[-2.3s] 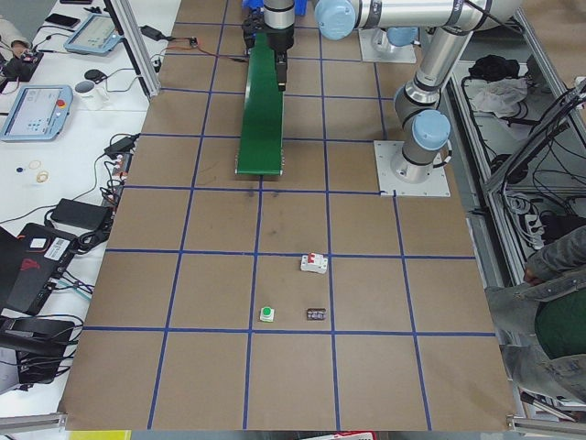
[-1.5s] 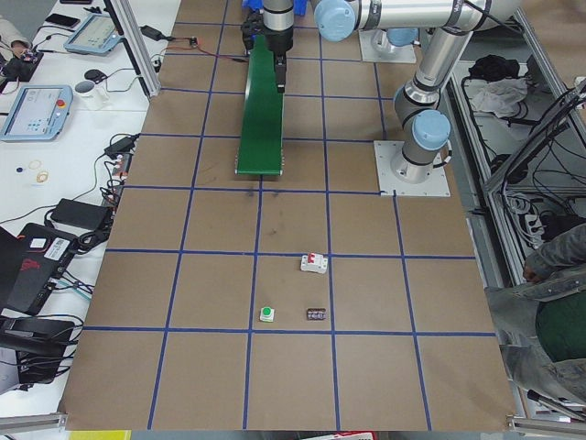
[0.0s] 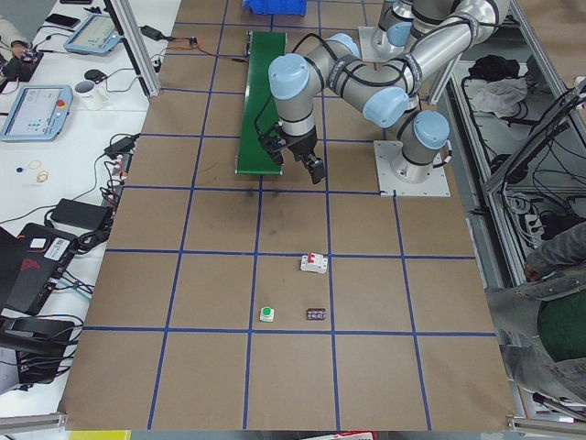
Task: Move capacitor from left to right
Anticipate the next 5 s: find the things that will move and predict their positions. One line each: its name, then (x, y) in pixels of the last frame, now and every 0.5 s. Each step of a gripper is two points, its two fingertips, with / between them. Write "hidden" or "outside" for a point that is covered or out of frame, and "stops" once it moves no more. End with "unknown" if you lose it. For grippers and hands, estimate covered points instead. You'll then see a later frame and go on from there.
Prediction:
robot's left gripper: (316, 183)/(300, 162) (323, 221)/(312, 196) (309, 259)/(304, 233) (309, 295)/(302, 267) (312, 315)/(308, 286) (326, 323)/(324, 294) (324, 318)/(325, 289) (309, 318)/(313, 290) (309, 324)/(312, 296) (320, 330)/(322, 304) (325, 331)/(326, 307)

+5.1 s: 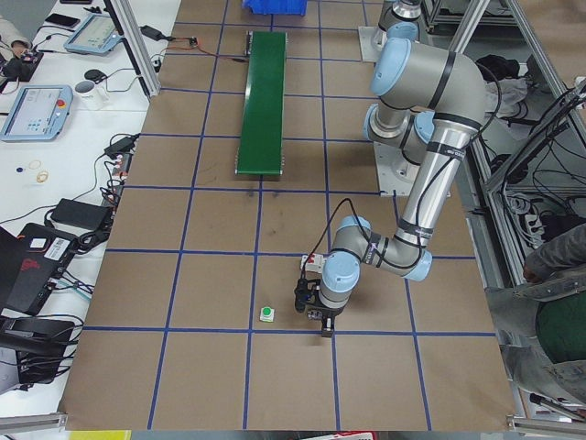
dark brown cylindrical capacitor: (316, 314) (316, 314) (316, 314) (316, 314) (308, 299) (295, 270) (281, 242) (274, 207) (272, 169) (269, 144) (263, 143)
robot's left gripper: (325, 331)/(326, 307) (323, 330)/(324, 305) (318, 328)/(317, 303) (317, 326)/(316, 304) (318, 321)/(317, 311) (314, 319)/(313, 308) (286, 266)/(287, 256) (270, 200)/(271, 191) (273, 158)/(273, 150) (272, 149)/(271, 142) (268, 145)/(267, 138)

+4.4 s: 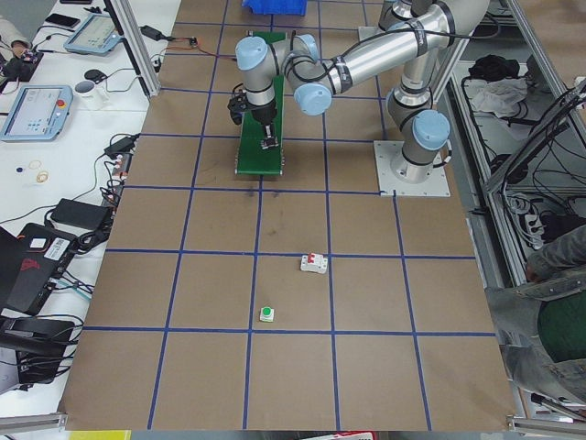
dark brown cylindrical capacitor: (269, 144) (263, 143) (259, 142) (257, 143) (255, 143) (256, 133) (257, 122) (258, 116) (259, 111) (260, 104) (260, 96)
robot's left gripper: (273, 149)/(272, 143) (269, 145)/(268, 138) (261, 148)/(261, 141) (258, 149)/(258, 142) (257, 148)/(258, 141) (253, 148)/(255, 130) (250, 129)/(252, 111) (261, 126)/(263, 110) (279, 122)/(280, 106) (283, 115)/(284, 98) (287, 110)/(288, 92)
robot's right gripper: outside outside outside outside outside outside outside outside (277, 0)/outside (274, 9)/(272, 0) (269, 19)/(268, 11)

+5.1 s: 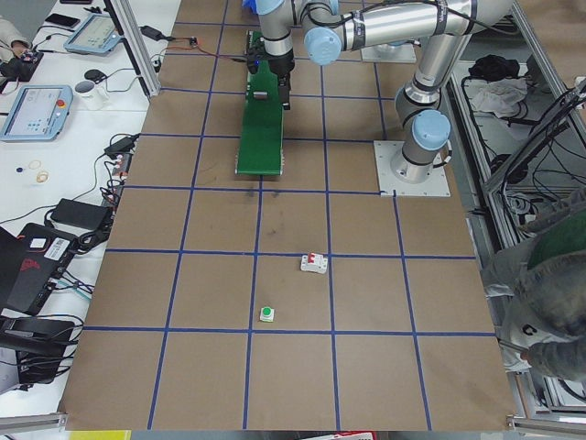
dark brown cylindrical capacitor: (260, 95) (261, 89) (261, 82) (262, 76) (262, 71) hidden hidden hidden hidden hidden hidden
robot's left gripper: (287, 110)/(288, 92) (291, 100)/(291, 80) stops
robot's right gripper: (269, 20)/(268, 12) (266, 23)/(265, 15) (265, 26)/(264, 19) (266, 29)/(265, 22) (264, 34)/(263, 27) (263, 38)/(263, 32) (264, 40)/(264, 35) (264, 42)/(264, 36) (264, 43)/(264, 38) stops

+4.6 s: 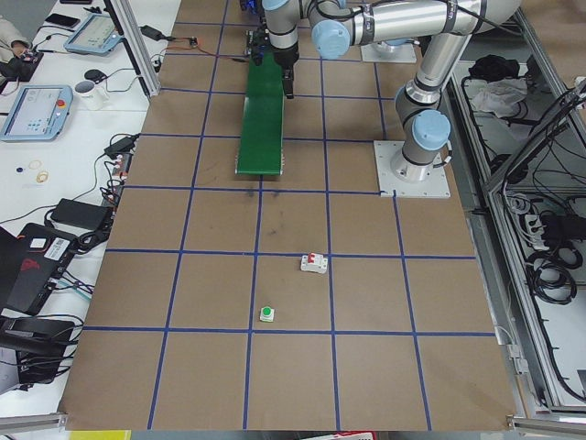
robot's right gripper: (265, 46)/(265, 41) (265, 44)/(265, 41) (263, 13)/(263, 9) outside outside outside outside outside outside outside outside

